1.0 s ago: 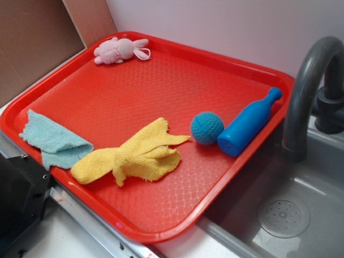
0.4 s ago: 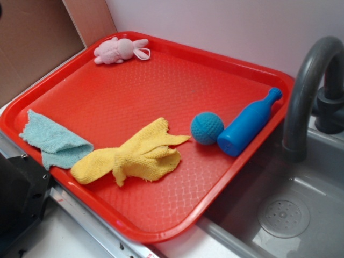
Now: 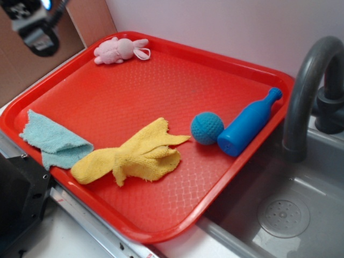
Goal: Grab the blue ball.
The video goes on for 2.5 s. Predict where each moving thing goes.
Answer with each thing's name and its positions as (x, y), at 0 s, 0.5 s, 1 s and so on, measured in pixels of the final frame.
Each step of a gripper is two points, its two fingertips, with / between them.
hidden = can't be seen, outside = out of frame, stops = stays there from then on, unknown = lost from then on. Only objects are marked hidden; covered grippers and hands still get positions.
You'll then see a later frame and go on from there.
blue textured ball: (207, 128) (207, 128) (207, 128) (201, 123) (191, 115) (181, 107)
robot's right gripper: (51, 11)/(57, 40) (143, 35)/(142, 72) (206, 83)/(192, 116) (222, 113)/(204, 144) (223, 127)/(203, 154) (204, 122)/(196, 139)

